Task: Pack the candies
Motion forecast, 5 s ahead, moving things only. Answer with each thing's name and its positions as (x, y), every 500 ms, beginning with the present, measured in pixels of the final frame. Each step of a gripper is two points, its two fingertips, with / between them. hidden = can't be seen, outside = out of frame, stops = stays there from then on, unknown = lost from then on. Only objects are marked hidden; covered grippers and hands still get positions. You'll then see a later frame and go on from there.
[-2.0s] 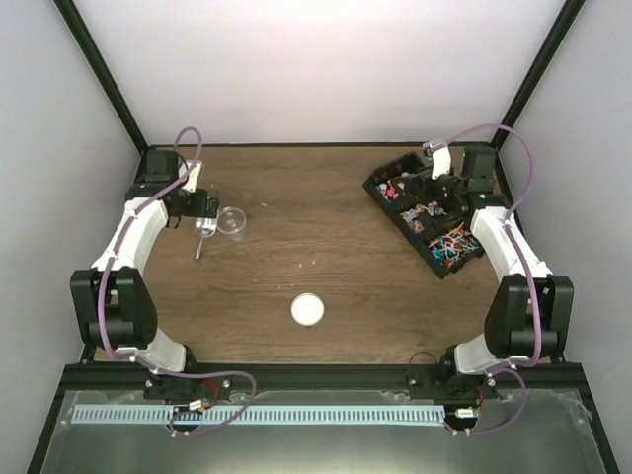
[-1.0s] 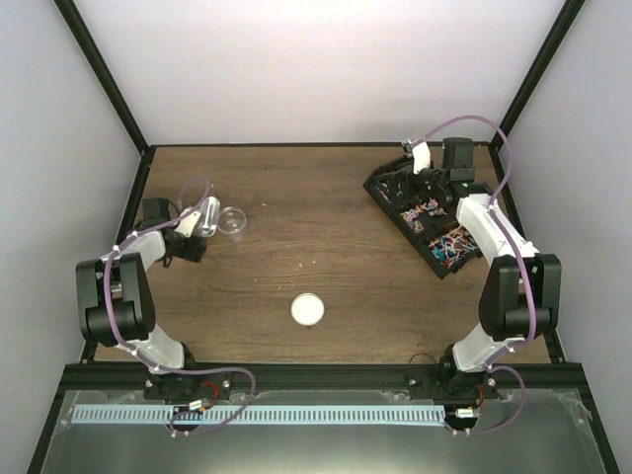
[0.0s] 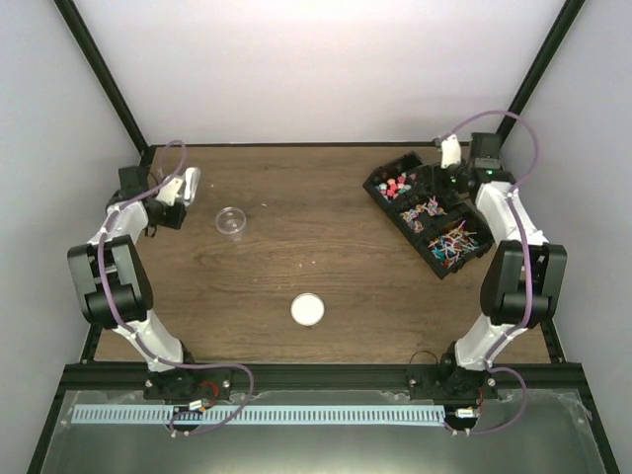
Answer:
metal scoop: (190, 188) (240, 178) (272, 185) (304, 216) (311, 244) (311, 225) (320, 225) (328, 225) (334, 224) (333, 226) (326, 220)
black three-compartment candy bin: (429, 214) (429, 214) (423, 217) (378, 236) (373, 238) (362, 238) stops
robot's left gripper: (182, 212)/(184, 213) (230, 192)/(233, 194) (253, 204)/(255, 206) (283, 232)/(285, 234) (289, 259)/(290, 262) (288, 239)/(289, 242) (298, 233)/(299, 236) (310, 231)/(311, 235) (298, 217)/(306, 239) (303, 226)/(306, 238) (303, 232)/(304, 235)
robot's right gripper: (408, 175)/(436, 168) (448, 190)/(474, 191) (426, 193)/(444, 196) (378, 210)/(395, 218) (396, 230)/(410, 236) (382, 224)/(396, 231) (362, 204)/(371, 206) (349, 217)/(351, 218) (350, 220)/(350, 220) (349, 221)/(350, 221) (354, 218)/(359, 221)

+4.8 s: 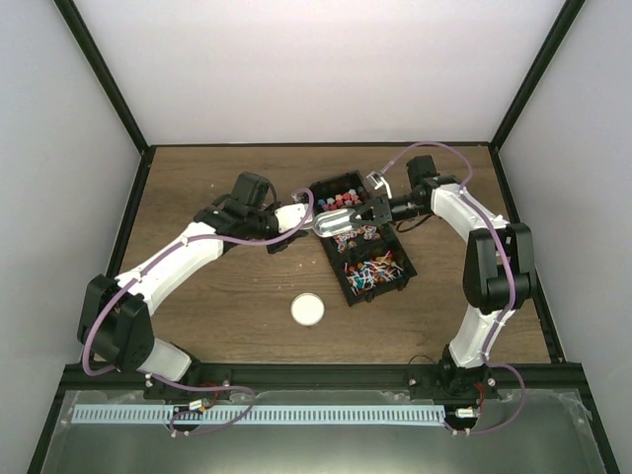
metal scoop: (334, 223) (311, 213) (290, 202) (291, 204) (291, 205) (295, 213) (304, 217) (307, 216) (313, 224) (314, 235) (315, 241)
black three-compartment candy bin: (361, 238) (361, 238) (361, 238) (361, 238) (361, 238) (358, 235) (357, 233) (356, 233) (346, 236) (341, 237) (341, 238)
robot's left gripper: (306, 230)/(307, 233) (292, 238)/(293, 240) (269, 220)/(272, 222) (269, 222)/(271, 224) (269, 223)/(271, 224) (272, 227)/(273, 229) (282, 227)/(284, 229) (280, 222)/(281, 225) (286, 228)/(288, 231) (285, 237)/(286, 240) (292, 234)/(292, 237)
robot's right gripper: (350, 220)/(351, 221) (373, 238)/(385, 233) (354, 253)/(360, 227) (345, 241)/(350, 219) (352, 250)/(352, 220) (354, 255)/(354, 230) (356, 232)/(363, 208) (369, 215)/(383, 208) (362, 221)/(370, 218) (355, 220)/(362, 218) (355, 221)/(362, 219)

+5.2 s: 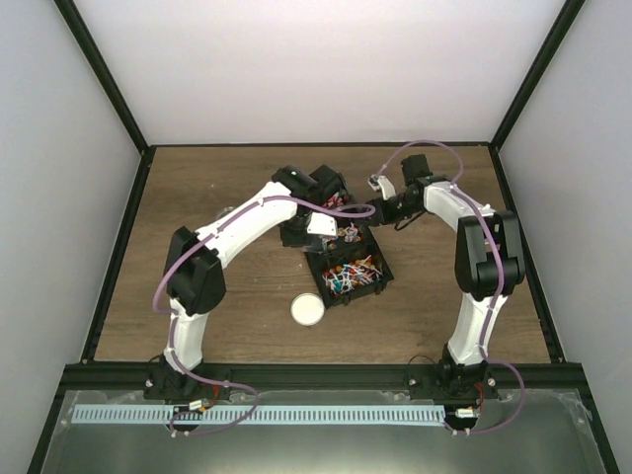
metal scoop: (316, 243) (322, 244) (337, 240) (344, 234) (335, 235) (337, 234) (340, 234) (325, 237) (323, 240) (333, 238) (343, 237)
robot's left gripper: (291, 236)/(291, 239) (298, 238)/(298, 241) (315, 238)/(316, 241) (320, 238)/(321, 241) (311, 236)/(312, 239) (311, 234)/(313, 237) (317, 236)/(318, 239) (301, 235)/(302, 237) (296, 235)/(297, 238) (309, 237)/(310, 240) (320, 241)/(321, 244)
robot's right gripper: (356, 220)/(366, 219) (359, 229)/(363, 229) (356, 234)/(359, 235) (368, 225)/(376, 225) (368, 229)/(376, 230) (368, 229)/(370, 230) stops

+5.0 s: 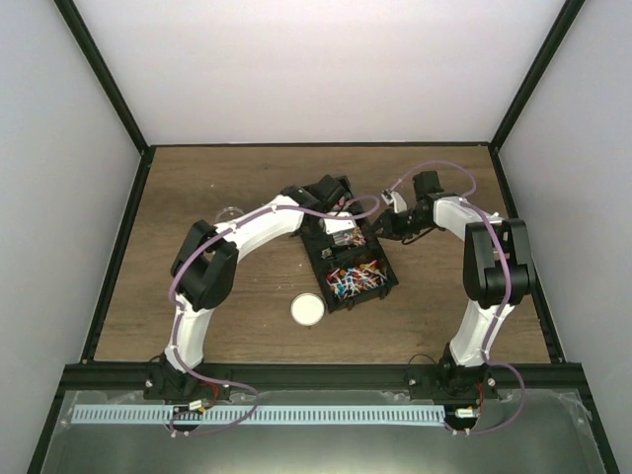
metal scoop: (343, 237) (343, 236) (338, 235) (317, 224) (276, 193) (239, 204) (213, 222) (205, 221) (211, 222) (212, 220) (214, 215)
robot's left gripper: (320, 241)/(321, 244) (319, 244)/(321, 247) (317, 246)/(318, 248) (304, 242)/(305, 244) (256, 211)/(258, 213) (201, 225)/(203, 227) (189, 240)/(191, 242) (183, 234)/(185, 236) (188, 230)/(190, 232) (189, 225)/(191, 227) (190, 220)/(191, 223)

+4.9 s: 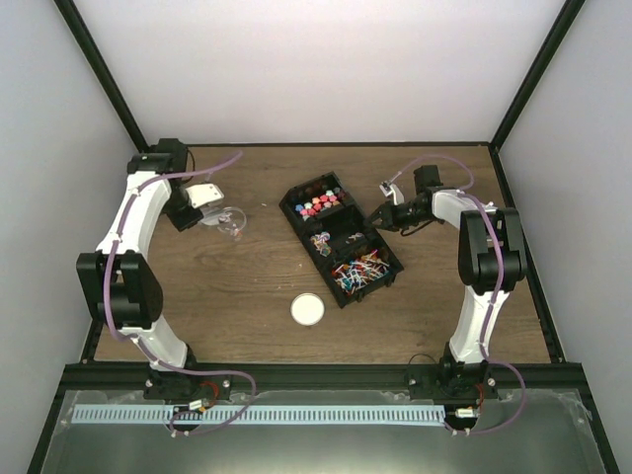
metal scoop: (213, 216) (217, 208) (290, 205) (296, 217) (303, 229) (312, 235) (323, 240) (332, 245) (337, 236) (337, 232) (333, 229)
robot's left gripper: (188, 222)/(190, 224) (187, 220)/(188, 222) (262, 210)/(263, 213) (277, 217)/(277, 221) (277, 223)/(277, 226) (284, 225)/(284, 228) (292, 231)/(291, 235) (306, 233)/(305, 236) (312, 234)/(312, 237) (316, 239)/(318, 241) (313, 240)/(315, 242)

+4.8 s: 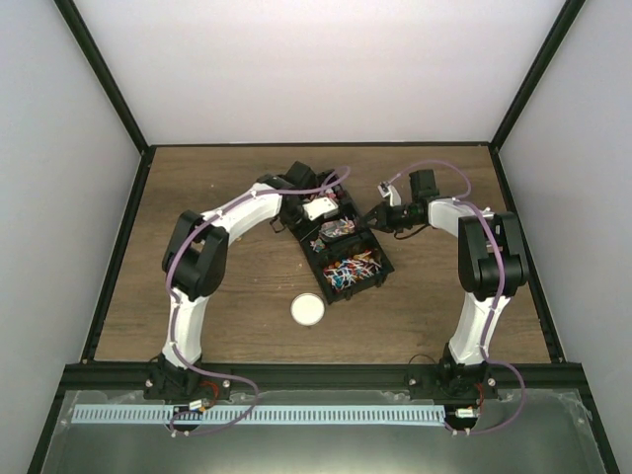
metal scoop: (335, 229) (331, 228) (312, 216) (294, 204) (252, 209) (208, 221) (203, 221) (208, 223) (210, 221) (214, 215) (262, 220)
robot's left gripper: (314, 237)/(315, 239) (309, 240)/(311, 242) (303, 237)/(304, 239) (289, 220)/(291, 223) (223, 224)/(225, 226) (188, 240)/(190, 241) (181, 233)/(183, 235) (184, 231)/(186, 233) (186, 230)/(188, 232) (188, 221)/(190, 223) (225, 211)/(227, 214)

